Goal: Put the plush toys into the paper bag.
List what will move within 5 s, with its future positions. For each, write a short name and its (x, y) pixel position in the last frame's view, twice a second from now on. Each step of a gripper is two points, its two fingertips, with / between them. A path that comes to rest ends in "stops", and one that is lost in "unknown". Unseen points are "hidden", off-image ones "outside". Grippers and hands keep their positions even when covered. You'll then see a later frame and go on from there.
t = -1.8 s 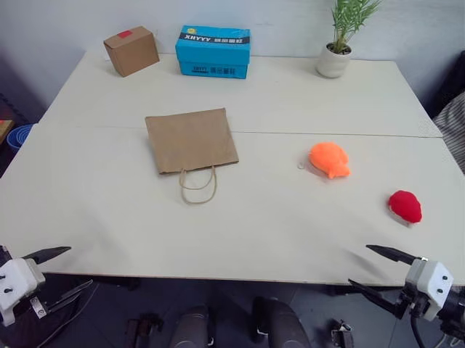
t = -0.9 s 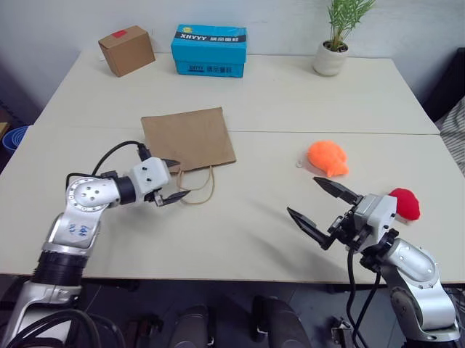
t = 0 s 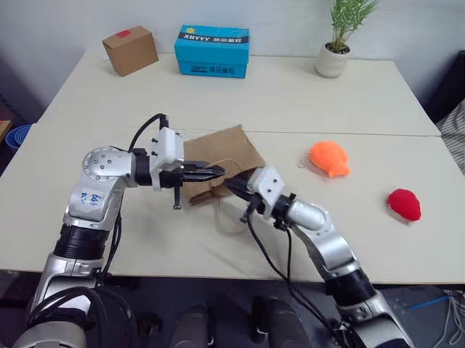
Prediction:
brown paper bag: (217, 165) (202, 178) (203, 176) (205, 174) (212, 179) (222, 185) (215, 181) (219, 181) (215, 183) (207, 184) (208, 188)
orange plush toy: (328, 159) (328, 159) (328, 159) (328, 159) (328, 159) (328, 159) (328, 159) (323, 155) (273, 171) (232, 186) (223, 195)
left gripper: (225, 170)/(225, 173) (232, 139)/(232, 142) (226, 119)/(226, 122) (219, 99)/(220, 103) (223, 114)/(223, 117) (236, 142)/(236, 146) (229, 128)/(229, 131) (220, 127)/(220, 130) (224, 132)/(224, 135) (230, 139)/(230, 142) (231, 145)/(231, 148)
right gripper: (227, 180)/(224, 183) (219, 187)/(217, 191) (220, 189)/(218, 192) (220, 191)/(218, 194) (249, 187)/(239, 201) (323, 190)/(299, 216) (369, 178)/(336, 196) (322, 151)/(312, 159) (270, 168)/(268, 178) (228, 183)/(227, 190) (239, 179)/(233, 203)

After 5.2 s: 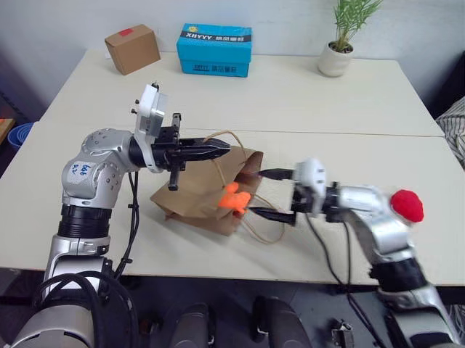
brown paper bag: (211, 191) (213, 189) (208, 191) (208, 191) (203, 188) (195, 196) (194, 199) (195, 201) (215, 200) (267, 171) (272, 169)
orange plush toy: (227, 198) (228, 196) (225, 197) (225, 197) (224, 196) (220, 202) (220, 205) (219, 208) (231, 208) (274, 176) (275, 173)
red plush toy: (405, 206) (405, 206) (405, 206) (371, 195) (235, 173) (227, 178) (225, 184) (226, 186) (244, 188) (284, 157) (279, 162)
left gripper: (230, 146)/(230, 149) (232, 146)/(232, 149) (231, 149)/(231, 152) (228, 150)/(228, 153) (232, 145)/(232, 148) (232, 148)/(232, 151) (225, 152)/(225, 155) (226, 154)/(226, 157) (225, 144)/(225, 147) (230, 107)/(231, 113) (217, 120)/(222, 139)
right gripper: (257, 173)/(248, 208) (419, 215)/(381, 233) (424, 193)/(397, 207) (360, 191)/(356, 198) (226, 174)/(222, 180) (222, 169)/(217, 187) (252, 184)/(244, 203) (250, 198)/(245, 211) (271, 205)/(269, 208) (319, 158)/(318, 161) (335, 170)/(334, 174)

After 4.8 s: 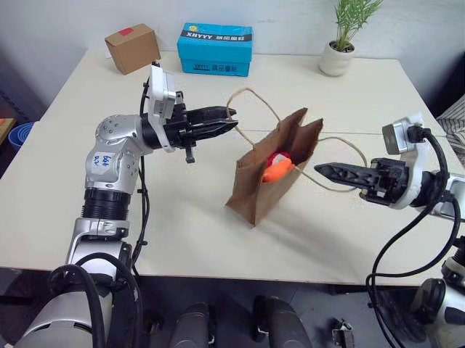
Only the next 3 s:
brown paper bag: (272, 169) (272, 169) (272, 169) (269, 163) (275, 167) (258, 191) (255, 187)
orange plush toy: (275, 173) (275, 173) (275, 173) (268, 166) (269, 174) (248, 197) (247, 194)
left gripper: (236, 112)/(238, 123) (189, 133)/(197, 165) (225, 155)/(238, 190) (236, 154)/(253, 177) (254, 165)/(260, 170) (227, 182)/(230, 186) (212, 173)/(213, 194)
right gripper: (315, 166)/(314, 168) (365, 175)/(364, 183) (312, 212)/(307, 221) (262, 202)/(261, 206) (262, 212)/(261, 215) (352, 233)/(351, 236) (349, 207)/(339, 228)

